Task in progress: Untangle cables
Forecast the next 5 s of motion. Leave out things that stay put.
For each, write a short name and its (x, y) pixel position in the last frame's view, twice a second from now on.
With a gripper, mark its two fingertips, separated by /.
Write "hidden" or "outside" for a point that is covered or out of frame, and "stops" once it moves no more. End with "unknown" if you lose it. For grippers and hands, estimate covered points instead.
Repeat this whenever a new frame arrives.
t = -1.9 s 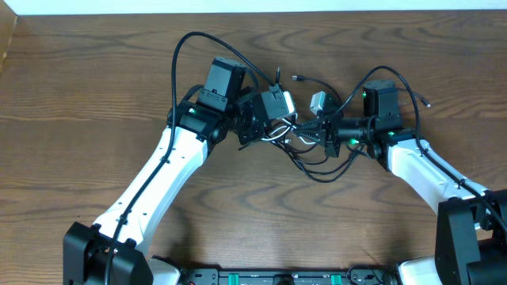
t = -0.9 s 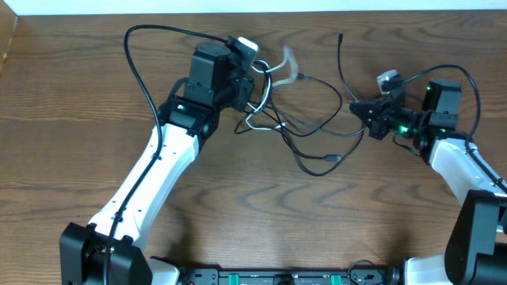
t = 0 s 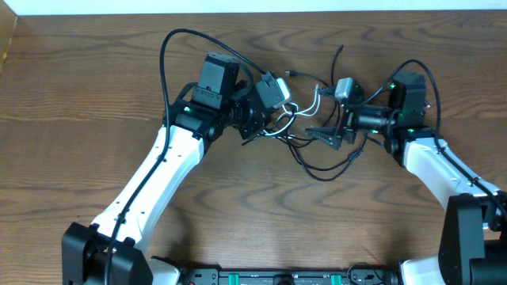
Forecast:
white cable: (290, 117) (288, 120) (281, 126) (292, 134) (298, 132) (290, 127) (276, 109) (285, 119) (293, 111) (301, 103) (301, 106)
black cable with silver plug: (299, 133) (299, 133) (297, 135) (306, 137) (306, 133) (301, 131) (281, 119) (292, 130) (297, 126) (303, 123) (304, 125)
black cable: (342, 131) (342, 131) (342, 132) (349, 132) (348, 128) (347, 128) (339, 119) (339, 120) (341, 120) stops
robot's left gripper: (277, 105)/(277, 107) (269, 107)/(269, 109) (258, 110)/(258, 111) (287, 115)/(288, 117) (268, 104)/(269, 105) (260, 99)/(261, 101) (234, 85)/(236, 86) (225, 81)/(236, 87) (227, 79)/(251, 93) (244, 81)/(266, 97) (250, 91)/(269, 109)
robot's right gripper: (306, 129)/(317, 94) (305, 125)/(318, 92) (305, 125)/(319, 91) (294, 123)/(296, 115) (295, 122)/(295, 122) (297, 121)/(297, 121) (318, 104)/(318, 104) (327, 100)/(327, 100) (328, 65)/(328, 65) (331, 61)/(331, 61) (327, 66)/(327, 66)

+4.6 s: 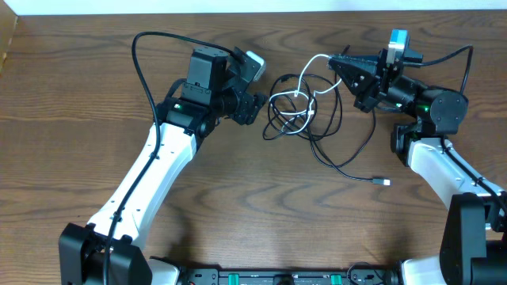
white cable: (303, 101) (301, 108) (299, 114) (299, 116) (299, 111) (293, 115) (291, 113) (291, 102) (291, 86) (296, 82) (301, 89)
black cable with silver plug: (304, 122) (304, 126) (304, 130) (303, 132) (303, 131) (302, 133) (301, 130) (299, 120) (298, 104) (305, 99) (311, 107)
robot's left gripper: (245, 81)/(266, 97) (250, 91)/(269, 110) (248, 90)/(268, 109) (248, 90)/(268, 109) (261, 93)/(274, 117) (262, 95)/(274, 119) (266, 92)/(276, 115) (268, 67)/(280, 83) (269, 54)/(271, 55) (284, 56)/(285, 57) (303, 74)/(304, 75)
robot's right gripper: (331, 62)/(331, 62) (323, 75)/(323, 75) (317, 104)/(317, 104) (321, 81)/(321, 81) (325, 56)/(325, 56) (302, 75)/(302, 75) (299, 89)/(299, 89) (299, 93)/(299, 93) (292, 104)/(292, 104) (286, 108)/(286, 108) (297, 95)/(297, 95)

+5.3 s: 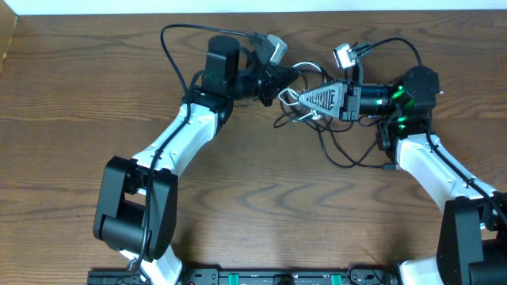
white cable: (301, 95) (302, 90) (298, 86) (282, 75) (286, 76) (281, 78) (270, 79) (267, 79) (277, 82) (283, 84) (284, 84)
black cable with silver plug: (312, 111) (302, 108) (303, 103) (290, 86) (288, 81) (282, 81) (273, 78) (272, 77) (275, 77) stops
black cable: (350, 120) (348, 118) (348, 116) (332, 108) (327, 108) (320, 118) (313, 123) stops
robot's left gripper: (294, 73)/(295, 73) (264, 74)/(265, 74) (283, 69)/(284, 70) (271, 44)/(272, 45) (277, 49)/(278, 50) (276, 51)/(277, 53) (260, 45)/(261, 46) (257, 47)/(258, 48) (273, 54)/(275, 55) stops
robot's right gripper: (300, 99)/(300, 99) (330, 83)/(330, 83) (352, 69)/(354, 77) (319, 83)/(322, 85) (301, 75)/(315, 87) (334, 82)/(358, 102) (297, 90)/(306, 81) (289, 88)/(295, 78) (301, 72)/(319, 84) (339, 87)/(365, 106) (318, 85)/(337, 85)

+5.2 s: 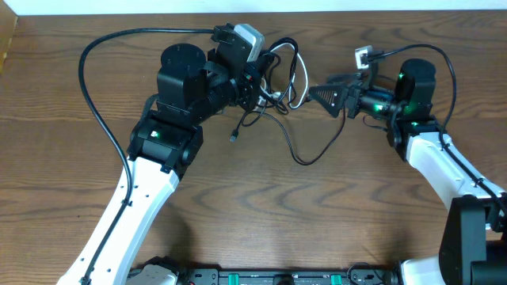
white cable: (284, 84) (284, 84) (286, 80) (287, 77) (287, 78) (302, 62) (311, 52) (307, 54) (299, 64) (288, 77) (275, 89)
black cable with silver plug: (279, 78) (280, 79) (282, 77) (285, 73) (292, 74) (304, 63) (311, 56) (307, 59) (299, 68) (290, 76) (279, 84)
black cable: (314, 124) (314, 124) (314, 124) (314, 123) (314, 123) (316, 122) (317, 121) (317, 122) (315, 125) (312, 129) (309, 134)
robot's left gripper: (271, 54)/(273, 55) (271, 55)/(273, 56) (275, 49)/(277, 50) (281, 45)/(282, 46) (274, 44)/(290, 58) (238, 50)/(267, 61) (238, 65)/(266, 78) (242, 56)/(268, 78) (244, 48)/(263, 81) (244, 45)/(263, 82) (232, 39)/(254, 74)
robot's right gripper: (310, 91)/(324, 81) (286, 103)/(297, 86) (277, 109)/(283, 92) (272, 117)/(280, 86) (277, 97)/(277, 97) (297, 83)/(297, 83) (298, 79)/(298, 79) (297, 84)/(297, 84) (283, 100)/(283, 100) (277, 110)/(277, 110) (266, 122)/(266, 122)

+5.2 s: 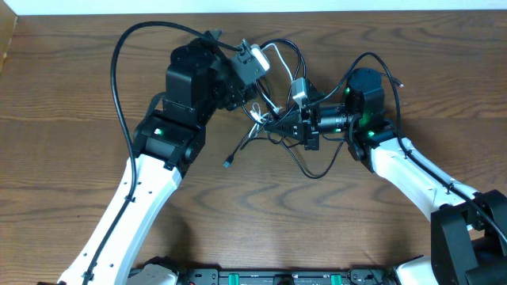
white cable: (269, 93) (268, 93) (294, 94) (337, 95) (331, 83) (325, 84) (325, 101) (305, 105) (285, 105) (280, 106) (279, 106)
black cable with silver plug: (274, 87) (255, 84) (259, 82) (279, 79) (282, 81) (269, 85) (250, 103) (250, 122) (256, 127) stops
black cable: (307, 136) (304, 134) (317, 127) (342, 117) (356, 112) (354, 108) (333, 123) (320, 135) stops
robot's left gripper: (221, 31)/(248, 69) (142, 15)/(188, 33) (131, 20)/(179, 34) (133, 24)/(180, 37) (131, 24)/(179, 37) (102, 35)/(151, 43) (70, 50)/(120, 52) (129, 47)/(148, 52) (177, 61)/(180, 63) (191, 81)/(217, 94) (206, 95)/(236, 104)
robot's right gripper: (266, 126)/(266, 126) (268, 119)/(268, 119) (315, 93)/(315, 93) (360, 86)/(360, 86) (386, 87)/(387, 87) (408, 89)/(410, 89) (432, 92)/(443, 96) (413, 87)/(440, 96) (367, 90)/(392, 89) (341, 97)/(366, 92) (335, 100)/(359, 94)

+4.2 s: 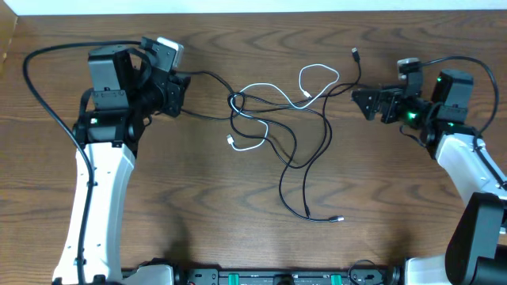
white cable: (280, 106) (280, 106) (279, 106) (276, 106) (275, 106) (274, 106) (274, 106) (273, 106) (266, 107) (260, 98) (263, 98)
black cable with silver plug: (257, 127) (255, 127) (253, 127) (250, 127) (250, 127) (250, 127) (250, 127) (250, 127) (246, 126) (250, 117) (257, 111)
black cable: (318, 136) (318, 136) (318, 136) (318, 136) (318, 136) (318, 136) (318, 136) (318, 136) (314, 137) (300, 134) (288, 137)
robot's left gripper: (176, 72)/(189, 78) (207, 91)/(236, 106) (202, 99)/(233, 105) (218, 100)/(248, 108) (223, 93)/(253, 98) (209, 92)/(240, 92) (211, 100)/(240, 100) (213, 105)/(237, 105) (224, 104)/(226, 104) (222, 102)/(223, 103) (233, 62)/(235, 63)
robot's right gripper: (354, 93)/(379, 90) (337, 99)/(361, 93) (335, 100)/(359, 95) (327, 103)/(351, 96) (327, 103)/(352, 97) (328, 103)/(354, 97) (328, 103)/(354, 97) (328, 103)/(354, 98) (328, 104)/(354, 98) (322, 100)/(340, 91) (292, 96)/(302, 86)

